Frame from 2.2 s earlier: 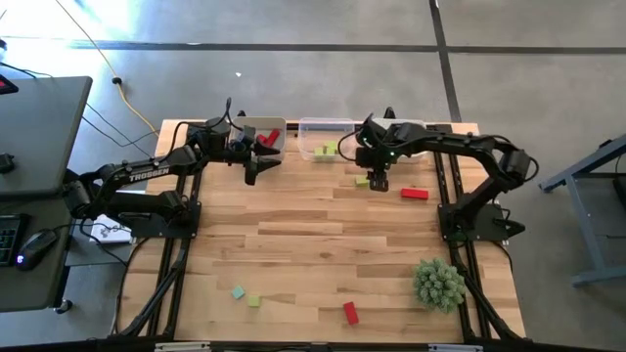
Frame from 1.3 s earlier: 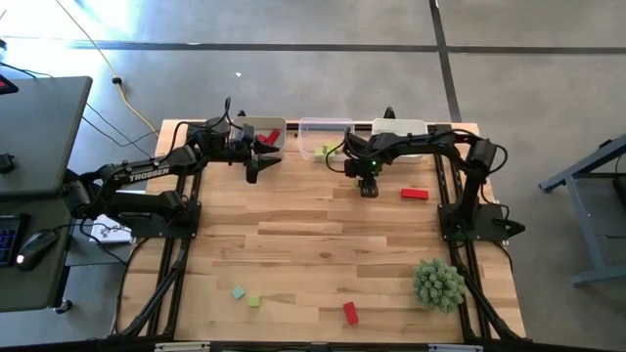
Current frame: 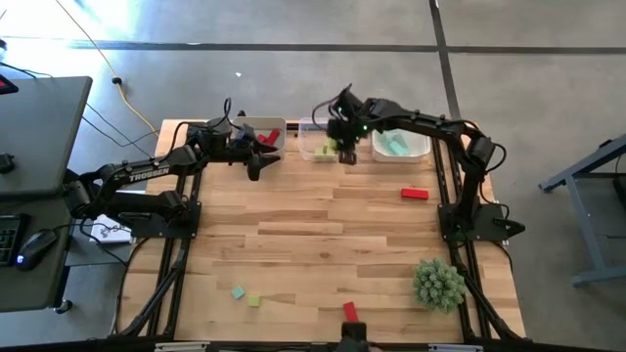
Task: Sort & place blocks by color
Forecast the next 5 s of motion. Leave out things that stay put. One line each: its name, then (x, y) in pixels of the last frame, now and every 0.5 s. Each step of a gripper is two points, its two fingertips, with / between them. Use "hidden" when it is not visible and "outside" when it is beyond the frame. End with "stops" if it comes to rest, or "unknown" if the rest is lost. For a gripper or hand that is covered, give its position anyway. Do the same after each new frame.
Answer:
green block: (335, 144) (329, 124) hidden hidden (343, 138) stops
robot's left gripper: (278, 150)/(280, 158) (276, 152)/(280, 158) (277, 154)/(281, 162) (277, 155)/(280, 162) (277, 156)/(280, 164) (276, 157)/(279, 164) (275, 154)/(279, 162) (276, 159)/(280, 165) (277, 164)/(281, 172) stops
robot's right gripper: (335, 150)/(335, 145) (324, 127)/(327, 123) (328, 140)/(332, 132) (333, 155)/(340, 145) (332, 197)/(342, 189) (334, 243)/(347, 236) (346, 276)/(361, 271) (341, 307)/(355, 302) (343, 317)/(357, 313) (346, 321)/(359, 317) (350, 319)/(356, 316)

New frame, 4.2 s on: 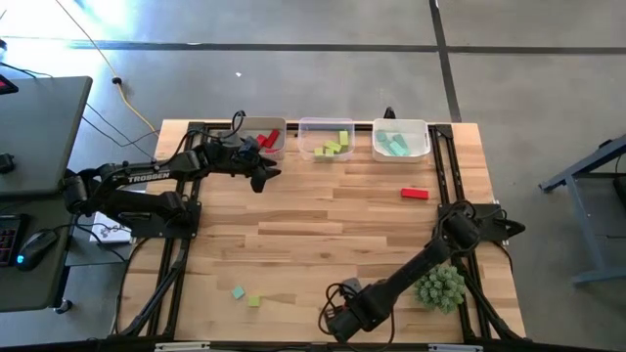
robot's left gripper: (277, 164)/(281, 172) (277, 165)/(281, 173) (276, 168)/(281, 173) (278, 180)/(282, 181) (278, 181)/(282, 181) (278, 179)/(282, 180) (279, 176)/(284, 175) (279, 175)/(284, 172) (279, 172)/(285, 170) stops
robot's right gripper: (343, 318)/(357, 314) (351, 320)/(357, 318) (344, 307)/(350, 304) (321, 263)/(325, 258) (305, 216)/(308, 210) (297, 188)/(300, 183) (300, 187)/(301, 181) (297, 178)/(298, 172) (290, 177)/(291, 171) (285, 175)/(286, 169) (282, 174)/(284, 168)

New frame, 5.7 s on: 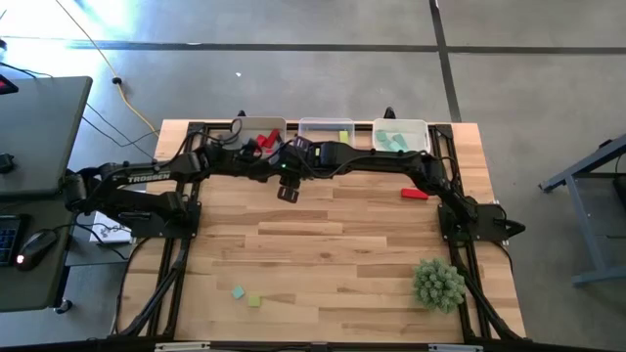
robot's left gripper: (281, 170)/(282, 171) (278, 171)/(279, 171) (263, 144)/(264, 144) (255, 137)/(258, 138) (252, 127)/(258, 130) (242, 136)/(249, 141) (234, 167)/(239, 172) (226, 193)/(232, 198) (228, 222)/(234, 228) (218, 248)/(225, 253) (219, 269)/(229, 278)
robot's right gripper: (282, 174)/(285, 164) (280, 176)/(286, 164) (281, 173)/(287, 161) (283, 159)/(289, 147) (284, 156)/(290, 145) (290, 167)/(297, 156) (289, 178)/(296, 167) (290, 184)/(297, 173) (297, 187)/(303, 175) stops

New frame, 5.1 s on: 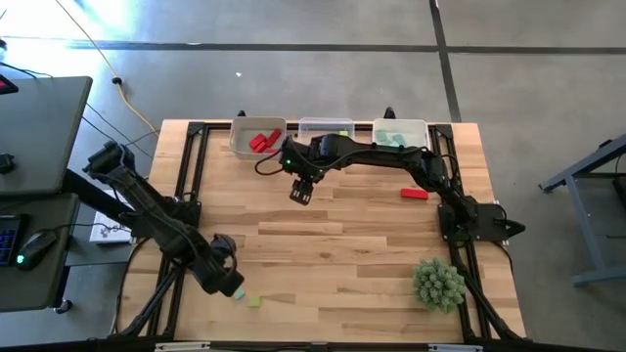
teal block: (238, 292) hidden hidden hidden hidden hidden hidden hidden hidden (262, 260) (265, 249)
robot's left gripper: (221, 272)/(231, 281) (231, 284)/(241, 294) (230, 290)/(240, 299) (230, 289)/(240, 298) (232, 287)/(239, 296) (236, 285)/(241, 295) (240, 285)/(242, 291) (240, 289)/(243, 295) (251, 280)/(253, 287) (261, 261)/(262, 267) (265, 248)/(264, 252)
robot's right gripper: (299, 187)/(304, 176) (305, 189)/(309, 177) (305, 189)/(310, 177) (305, 189)/(310, 177) (305, 189)/(310, 177) (304, 189)/(309, 177) (304, 189)/(309, 177) (303, 195)/(307, 184) (302, 209)/(303, 198) (299, 221)/(295, 210) (293, 222)/(287, 210)

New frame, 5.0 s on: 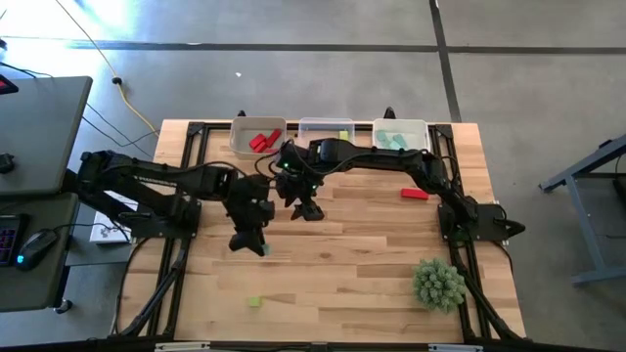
teal block: (265, 249) (266, 236) (267, 222) (268, 208) (273, 195) (276, 190) (277, 188) (278, 187) hidden (284, 188) hidden
robot's left gripper: (265, 248)/(264, 252) (267, 235)/(265, 238) (268, 225)/(265, 228) (269, 211)/(265, 212) (275, 198)/(270, 199) (279, 192)/(274, 194) (280, 191)/(274, 193) (284, 188)/(276, 191) (289, 181)/(281, 186) (288, 162)/(282, 167) (289, 156)/(283, 161)
robot's right gripper: (293, 222)/(287, 210) (294, 215)/(290, 203) (295, 193)/(293, 180) (284, 199)/(280, 184) (278, 200)/(273, 185) (275, 197)/(271, 185) (274, 194)/(273, 191) (275, 192)/(275, 189) (279, 193)/(279, 190) (288, 192)/(288, 189) (307, 178)/(307, 175)

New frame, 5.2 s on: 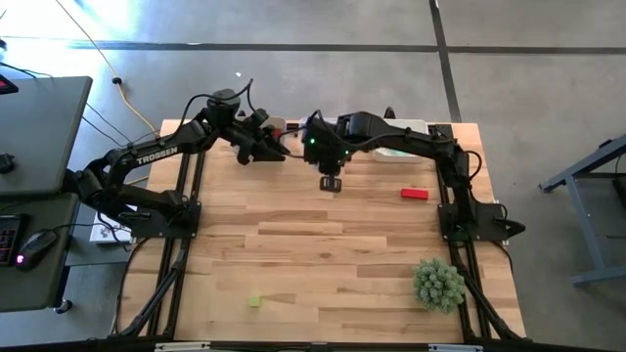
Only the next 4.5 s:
robot's left gripper: (289, 154)/(285, 159) (292, 143)/(291, 149) (292, 136)/(292, 142) (292, 133)/(293, 139) (291, 128)/(293, 134) (290, 126)/(293, 133) (290, 126)/(293, 133) (291, 127)/(293, 135) stops
robot's right gripper: (321, 170)/(321, 167) (350, 151)/(351, 149) (373, 135)/(374, 133) (389, 137)/(390, 136) (395, 140)/(401, 136) (398, 162)/(405, 158) (400, 180)/(405, 175) (409, 192)/(413, 185) (412, 197)/(416, 190) (414, 199)/(419, 189)

